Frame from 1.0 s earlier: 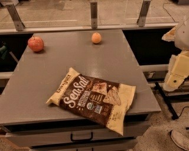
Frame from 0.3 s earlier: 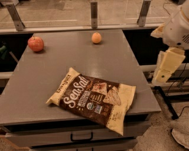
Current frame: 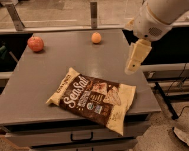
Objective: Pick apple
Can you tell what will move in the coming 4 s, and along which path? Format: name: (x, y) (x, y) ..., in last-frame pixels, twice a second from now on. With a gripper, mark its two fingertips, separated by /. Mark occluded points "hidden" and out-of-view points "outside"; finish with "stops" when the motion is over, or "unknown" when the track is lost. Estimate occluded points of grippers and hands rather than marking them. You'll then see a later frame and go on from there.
red apple: (36, 44) (36, 44) (36, 44) (36, 44) (36, 44) (36, 44) (34, 45) (31, 46) (33, 45)
robot gripper: (128, 73)/(125, 28) (91, 57)/(89, 13) (77, 53)/(75, 10) (68, 52)/(69, 12) (48, 50)/(55, 17) (36, 50)/(44, 29) (29, 50)/(36, 36) (25, 51)/(31, 40) (26, 50)/(31, 40)

